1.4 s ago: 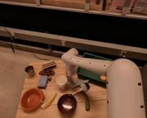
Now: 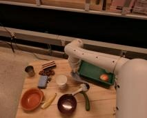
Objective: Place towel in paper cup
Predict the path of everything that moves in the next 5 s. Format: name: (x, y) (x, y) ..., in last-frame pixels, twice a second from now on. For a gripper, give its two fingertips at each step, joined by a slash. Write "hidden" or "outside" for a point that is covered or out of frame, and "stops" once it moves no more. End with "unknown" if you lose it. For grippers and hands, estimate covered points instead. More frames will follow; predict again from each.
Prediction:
gray-blue towel: (78, 78) (76, 71) (74, 65) (69, 62) (64, 62) (59, 63) (54, 65) (53, 67) (53, 71) (53, 73) (54, 75)
robot's right gripper: (75, 70)/(75, 69) (74, 64)/(74, 63) (72, 60)/(71, 60) (67, 57)/(67, 56) (59, 57)/(58, 57) (56, 59)/(55, 58) (53, 61)/(52, 60) (51, 64)/(50, 64) (50, 68)/(49, 67) (51, 70)/(50, 69) (52, 72)/(51, 71)

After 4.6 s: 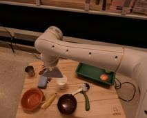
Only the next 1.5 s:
gray-blue towel: (53, 73) (54, 76) (55, 77) (58, 77)
robot's right gripper: (51, 70)/(51, 69) (52, 72)/(51, 72) (54, 75)/(51, 72) (62, 79)/(51, 69)

